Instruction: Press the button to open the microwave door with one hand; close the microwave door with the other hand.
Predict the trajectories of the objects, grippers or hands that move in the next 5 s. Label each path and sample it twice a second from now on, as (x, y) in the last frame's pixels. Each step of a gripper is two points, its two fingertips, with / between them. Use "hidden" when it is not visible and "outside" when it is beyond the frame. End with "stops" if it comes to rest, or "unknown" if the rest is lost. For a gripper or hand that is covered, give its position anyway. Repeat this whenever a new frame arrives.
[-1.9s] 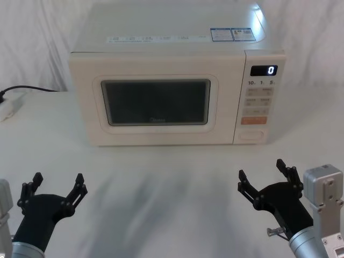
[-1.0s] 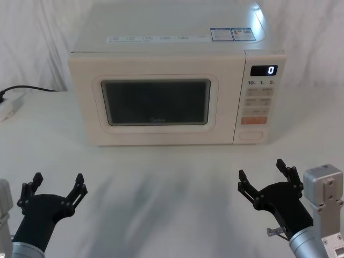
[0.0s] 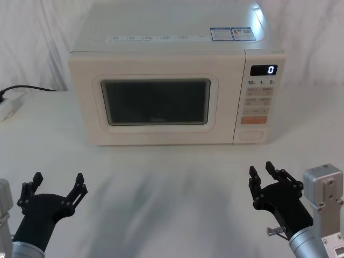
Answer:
right gripper: (252, 168)/(268, 163) (257, 168)/(266, 165) (259, 165)/(263, 164) (257, 159)/(261, 158) (255, 153)/(259, 152) (256, 148)/(260, 147) (257, 144)/(261, 144) (254, 141)/(258, 141) (251, 140)/(255, 139) (250, 137)/(254, 136) (249, 135)/(254, 134)

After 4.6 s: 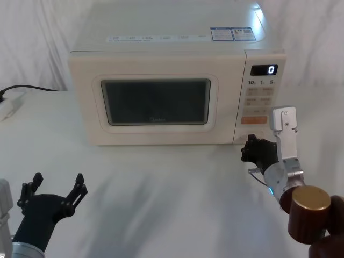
white microwave door: (158, 99) (158, 99) (158, 99) (158, 99) (158, 98) (157, 97) (144, 122) (130, 143) (118, 153) stops
right gripper: (249, 136)/(254, 135) (249, 134)/(254, 134) (249, 133)/(253, 132) (249, 131)/(253, 131) (249, 130)/(252, 130) (248, 129)/(252, 128) (245, 128)/(249, 128) (242, 128)/(246, 128) (239, 131)/(243, 131) (245, 139)/(249, 138) (257, 141)/(262, 141)

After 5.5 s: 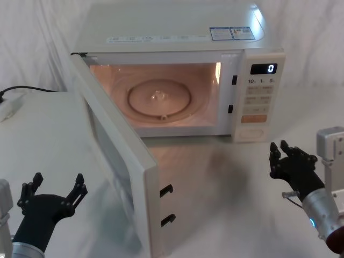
right gripper: (273, 144)/(283, 142) (279, 150)/(305, 148) (278, 154)/(316, 149) stops

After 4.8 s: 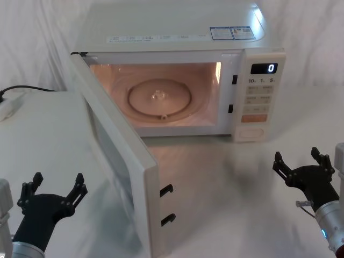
white microwave door: (119, 154) (119, 154) (119, 154) (119, 154) (119, 154) (119, 154) (120, 153) (131, 144) (147, 130) (156, 117) (160, 106)
left gripper: (39, 174)/(80, 175) (40, 174)/(79, 175) (48, 173)/(71, 174) (56, 176)/(61, 176) (53, 166)/(58, 166) (68, 143)/(73, 145) (85, 123)/(90, 126) (111, 111)/(116, 113) (133, 96)/(137, 98) (147, 83)/(151, 84) (154, 74)/(158, 75)

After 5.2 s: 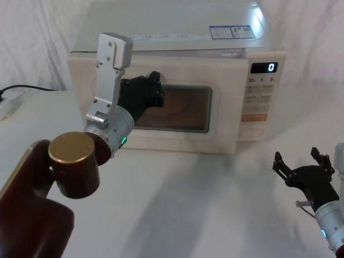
white microwave door: (160, 103) (158, 97) stops
left gripper: (154, 73)/(158, 74) (150, 66)/(154, 67) (150, 64)/(155, 66) (146, 69)/(151, 70) (130, 73)/(137, 74) (81, 90)/(106, 96) (34, 121)/(76, 126) (23, 145)/(64, 146) (18, 155)/(59, 153) stops

